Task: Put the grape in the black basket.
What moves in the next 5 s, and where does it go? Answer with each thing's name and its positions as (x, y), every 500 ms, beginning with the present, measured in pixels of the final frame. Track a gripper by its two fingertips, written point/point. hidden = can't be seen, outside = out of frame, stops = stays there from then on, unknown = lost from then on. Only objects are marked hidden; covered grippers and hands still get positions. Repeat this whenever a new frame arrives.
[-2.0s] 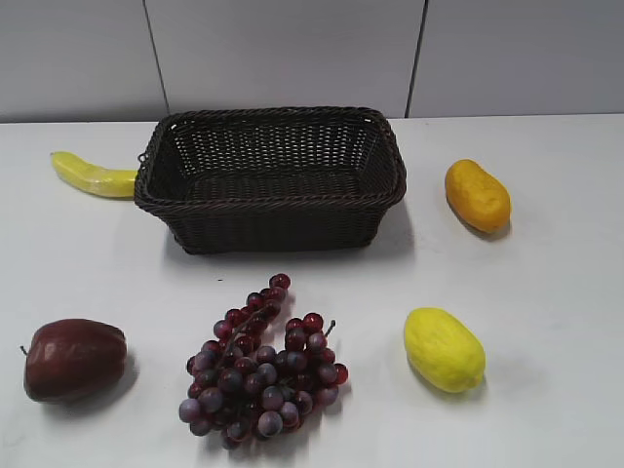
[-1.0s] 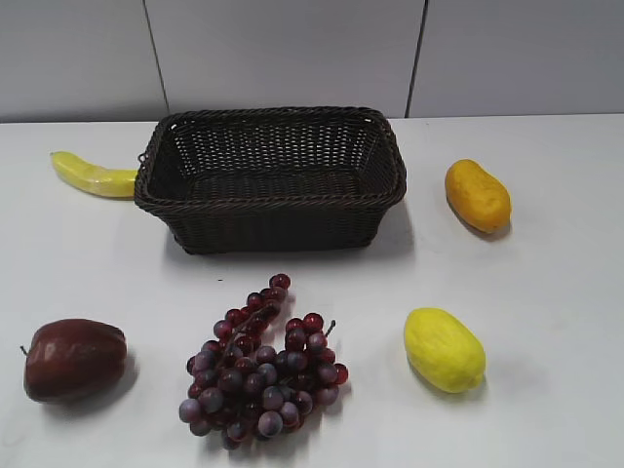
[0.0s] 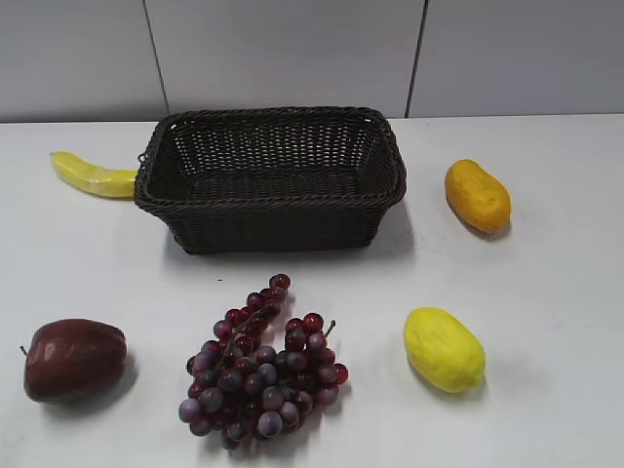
bunch of purple grapes: (261, 372) (261, 372) (261, 372) (261, 372) (264, 373) (266, 373) (255, 354) (244, 273) (223, 154) (202, 32) (254, 29)
robot's right gripper: outside (615, 213)/outside (426, 230)/(475, 232) (290, 351)/(344, 322) (236, 412)/(288, 368) (239, 420)/(283, 379) (244, 373)/(262, 356) (242, 214)/(245, 211) (232, 68)/(235, 66) outside outside

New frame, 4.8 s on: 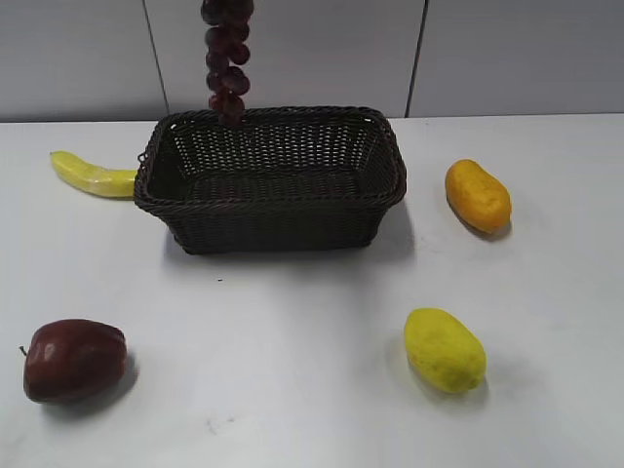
bunch of purple grapes: (229, 8) (282, 51) (261, 165) (256, 173) (252, 181) stops
robot's right gripper: outside outside (267, 108)/(272, 103) (250, 131)/(290, 91) (372, 15)/outside (554, 40)/(620, 30) outside outside/(368, 33) outside stops

